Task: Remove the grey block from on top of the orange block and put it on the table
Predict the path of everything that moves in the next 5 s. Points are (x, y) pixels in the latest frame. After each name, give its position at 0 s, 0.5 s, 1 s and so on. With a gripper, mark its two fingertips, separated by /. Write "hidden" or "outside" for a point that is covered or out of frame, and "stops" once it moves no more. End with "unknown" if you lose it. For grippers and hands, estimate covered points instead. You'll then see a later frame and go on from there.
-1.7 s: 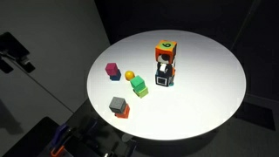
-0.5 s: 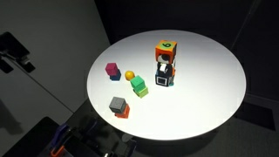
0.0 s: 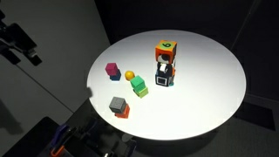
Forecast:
gripper: (37, 65)/(18, 64) (55, 58)/(37, 55) (78, 55)/(59, 53) (93, 66)/(75, 62) (104, 75)/(84, 72) (112, 78)/(92, 77) (112, 78)/(92, 77) (113, 86)/(93, 83) (117, 94)/(99, 90) (123, 100)/(105, 96) (124, 106)/(108, 101)

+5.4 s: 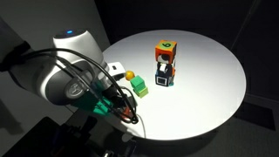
grey block: (118, 105) (118, 104) (118, 99) (119, 90) (120, 82) (124, 75) (128, 70) (130, 67) (132, 66) stops
gripper: (124, 109)/(110, 105) (122, 108)/(113, 106) (122, 103)/(113, 101) (124, 92)/(115, 90) (126, 80)/(116, 80) (130, 75)/(121, 75) (134, 70)/(125, 71) (137, 67)/(129, 67) (138, 66)/(130, 66) (139, 64)/(131, 65) (139, 68)/(132, 68)

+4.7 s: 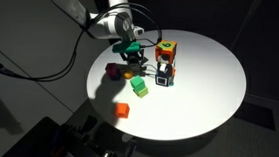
grey block: (134, 65) (134, 69) (134, 71) stops
gripper: (139, 65)/(132, 65) (139, 70)/(131, 70) (139, 73)/(131, 73) (139, 75)/(131, 75) (141, 73)/(128, 73) (139, 69)/(126, 69) (139, 63)/(125, 64) (139, 61)/(125, 62) (137, 63)/(122, 63) (134, 65)/(118, 64) (130, 66)/(113, 65)

